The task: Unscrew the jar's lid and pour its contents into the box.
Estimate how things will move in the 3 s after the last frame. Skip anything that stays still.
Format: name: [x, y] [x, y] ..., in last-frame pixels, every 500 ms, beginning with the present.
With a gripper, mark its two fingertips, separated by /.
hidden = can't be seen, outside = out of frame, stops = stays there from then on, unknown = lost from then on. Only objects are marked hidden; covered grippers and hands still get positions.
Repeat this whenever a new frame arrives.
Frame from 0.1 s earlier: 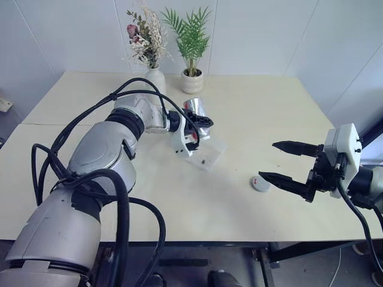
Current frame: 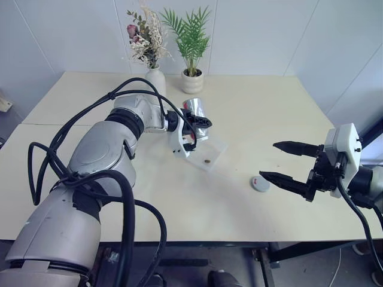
silver jar: [196, 120] [185, 124] [174, 127] [166, 136] [164, 139] [163, 143] [159, 146]
left gripper: [212, 124]/[206, 124] [200, 124]/[191, 123] [188, 124]/[176, 121] [178, 131]/[165, 126] [174, 143]/[162, 133] [171, 154]/[159, 141] [165, 160]/[154, 144]
right gripper: [273, 145]/[259, 172] [271, 142]/[258, 170] [269, 140]/[258, 167] [267, 139]/[256, 166] stops

